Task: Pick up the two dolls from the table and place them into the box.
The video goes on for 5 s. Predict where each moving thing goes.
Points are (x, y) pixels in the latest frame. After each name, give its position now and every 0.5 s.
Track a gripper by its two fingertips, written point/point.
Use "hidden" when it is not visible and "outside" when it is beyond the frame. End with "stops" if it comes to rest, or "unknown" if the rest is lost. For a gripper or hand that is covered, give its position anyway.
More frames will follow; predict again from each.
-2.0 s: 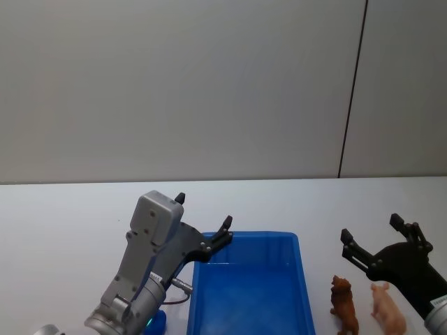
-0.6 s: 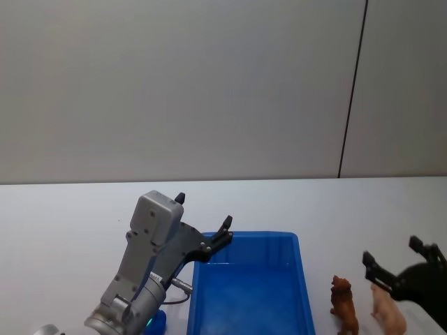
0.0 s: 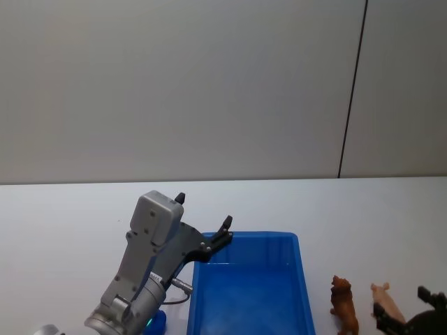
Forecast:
pink toy pig: (388, 310) (388, 310) (389, 311) (390, 292) (374, 251) (315, 271) (267, 289) (255, 292) (244, 295) (237, 297) (237, 297)
robot's right gripper: (375, 308)/(417, 292) (371, 331)/(410, 316) (375, 331)/(397, 322) (381, 309)/(397, 303) (367, 270)/(382, 263) (318, 261)/(332, 252) (269, 276)/(289, 260) (273, 275)/(308, 250) (320, 276)/(359, 255) (338, 305)/(376, 287) (332, 324)/(363, 309)

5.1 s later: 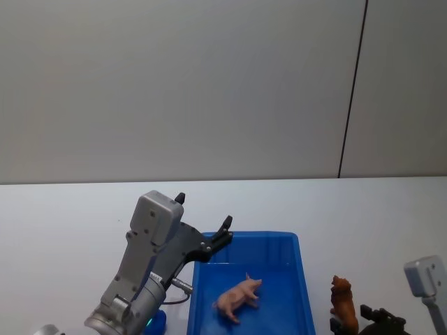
pink toy pig: (237, 297) (237, 297) (237, 297) (237, 297) (235, 298) (230, 298) (225, 298) stops
brown toy lion: (344, 306) (340, 299) (334, 265) (301, 254) (267, 278) (262, 286) (258, 294) (256, 299) stops
robot's left gripper: (181, 196)/(226, 219) (181, 196)/(226, 219) (181, 196)/(226, 219) (181, 196)/(226, 219) (181, 196)/(226, 219) (181, 196)/(226, 219) (181, 197)/(226, 219) (159, 208)/(205, 231) (132, 247)/(177, 267) (126, 278)/(169, 295) (129, 296)/(170, 313)
robot's right gripper: (331, 323)/(360, 310) (338, 314)/(350, 308) (338, 280)/(350, 274) (304, 249)/(316, 243) (265, 262)/(287, 248) (281, 269)/(316, 247) (315, 270)/(351, 248) (326, 271)/(362, 248) (329, 271)/(366, 248) stops

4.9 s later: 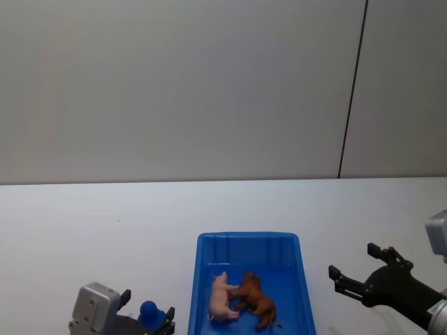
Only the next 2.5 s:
blue rounded toy: (152, 319) (152, 319) (149, 316) (149, 274) (185, 245) (212, 229)
robot's left gripper: (128, 294)/(169, 311) (135, 305)/(170, 321) (142, 306)/(164, 317) (140, 267)/(159, 276) (177, 230)/(193, 239) (214, 210)/(245, 230)

